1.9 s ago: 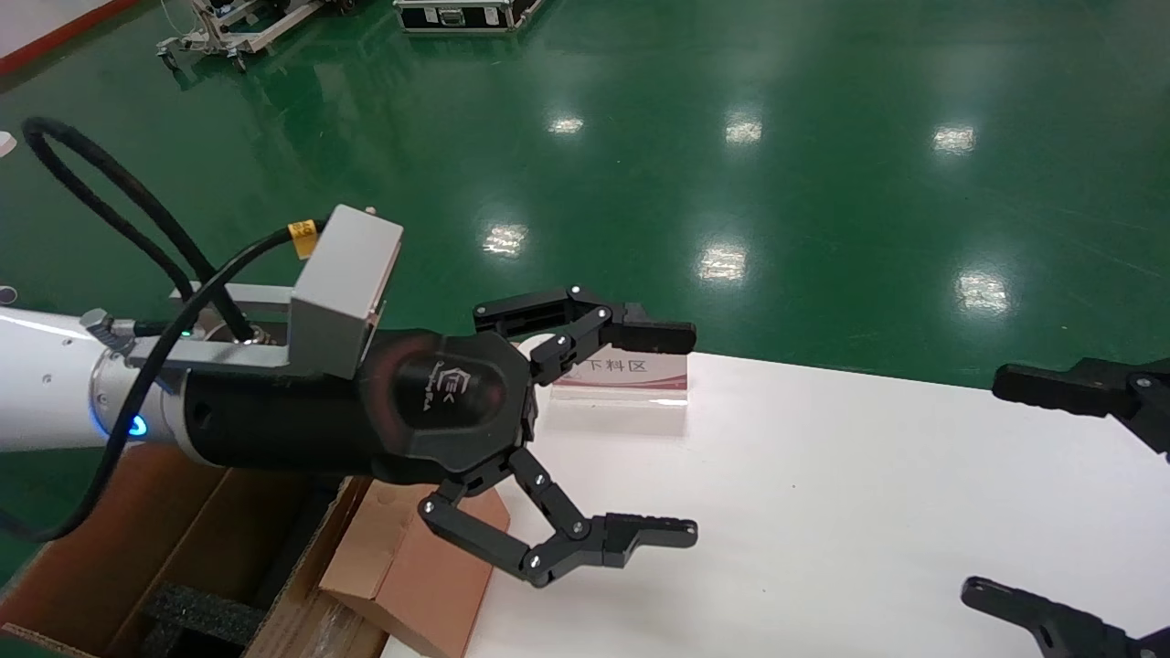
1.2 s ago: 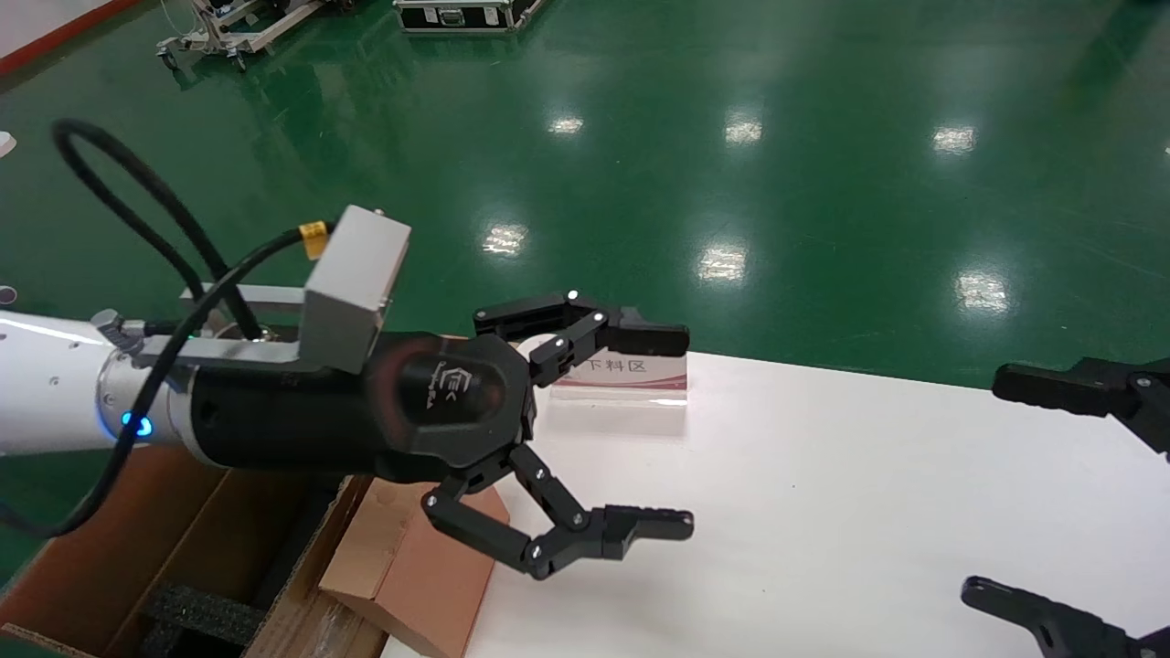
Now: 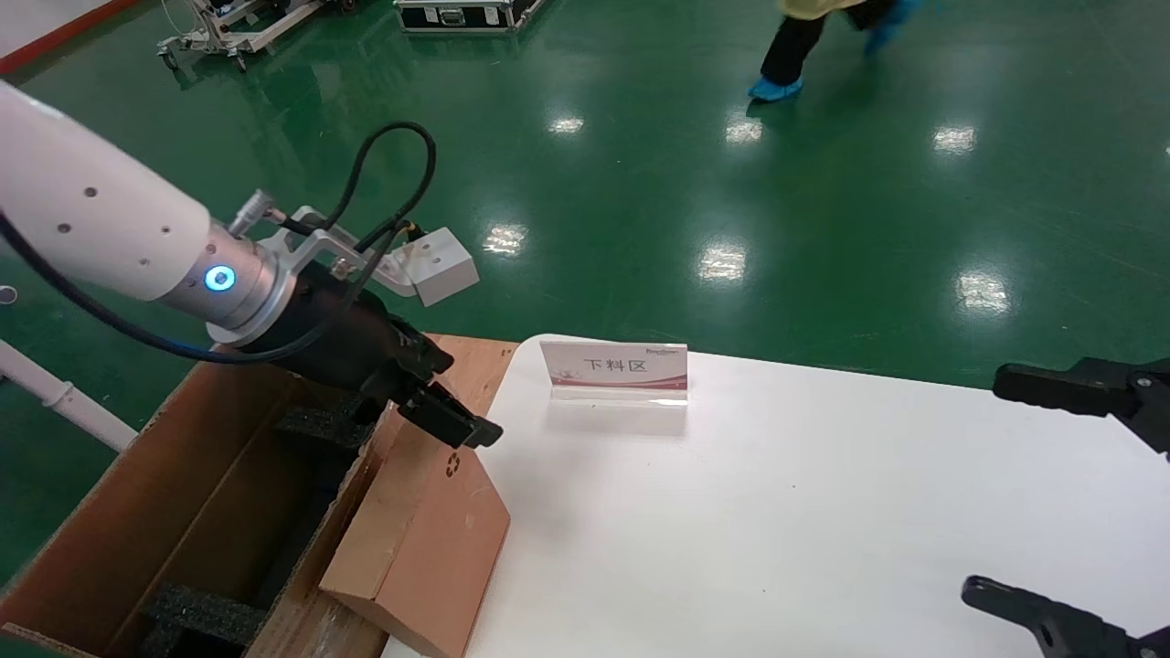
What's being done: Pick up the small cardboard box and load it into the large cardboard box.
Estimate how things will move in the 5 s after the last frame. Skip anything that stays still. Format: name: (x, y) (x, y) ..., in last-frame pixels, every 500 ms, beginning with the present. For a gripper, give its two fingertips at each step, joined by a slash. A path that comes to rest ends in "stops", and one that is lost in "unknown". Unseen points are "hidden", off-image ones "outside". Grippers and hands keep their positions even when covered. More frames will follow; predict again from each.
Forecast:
small cardboard box: (417, 537) (417, 537) (417, 537) (417, 537) (417, 537) (418, 537) (420, 537) (446, 472) (346, 159) (184, 343) (143, 402)
robot's left gripper: (506, 445)/(476, 383) (476, 458)/(440, 401) (452, 486)/(412, 430) (439, 529)/(400, 471) (433, 547)/(394, 488) (433, 546)/(395, 488) (431, 541)/(401, 495) (442, 431)/(426, 410) (337, 207)/(327, 195) (137, 329)/(127, 318) (128, 373)/(118, 363)
robot's right gripper: (975, 599)/(996, 379) (975, 599)/(996, 379) (975, 599)/(996, 379) (975, 600)/(996, 379) (976, 599)/(996, 378) (973, 595)/(994, 380) (955, 564)/(974, 395) (936, 509)/(947, 430) (934, 476)/(937, 457) stops

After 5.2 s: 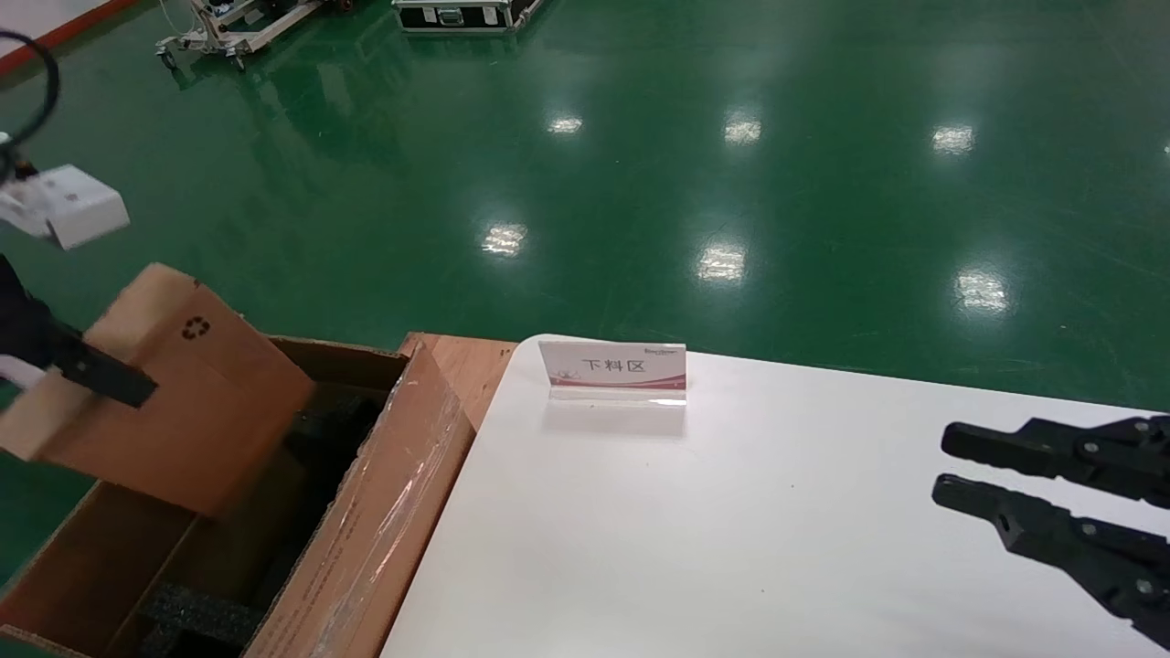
small cardboard box: (159, 393) (149, 421) (139, 449) (142, 462) (154, 467) (165, 483) (172, 493) (174, 501) (214, 519) (251, 538) (263, 547)
robot's left gripper: (145, 382)/(135, 373) (150, 428)/(140, 420) (135, 443)/(125, 437) (142, 440)/(133, 434) (151, 442)/(142, 436) (154, 459)/(144, 453) (161, 476)/(152, 471) (163, 486)/(152, 481) (167, 489)/(144, 477) (213, 458)/(173, 431) (333, 345)/(291, 299)
robot's right gripper: (934, 481)/(937, 453) (939, 521)/(951, 421) (960, 573)/(979, 390) (975, 598)/(995, 379) stops

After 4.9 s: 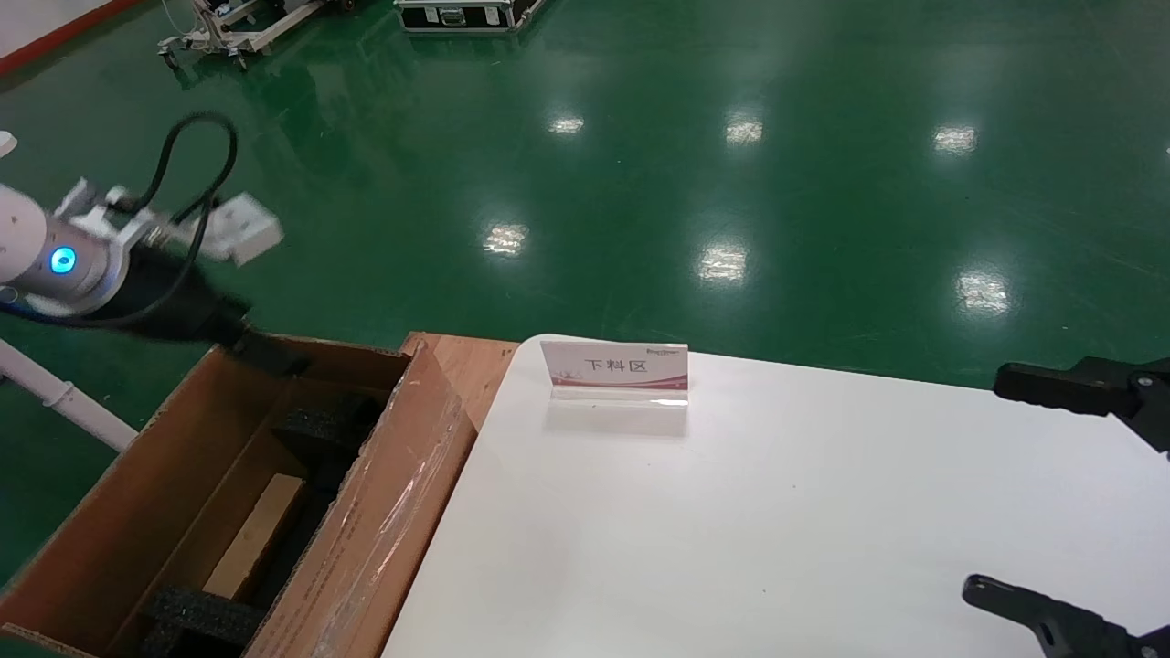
robot's left gripper: (314, 364)/(273, 321) (396, 316)/(357, 262) (507, 368)/(480, 305) (613, 436)/(597, 353) (688, 499)/(683, 381) (689, 536)/(693, 373) stops

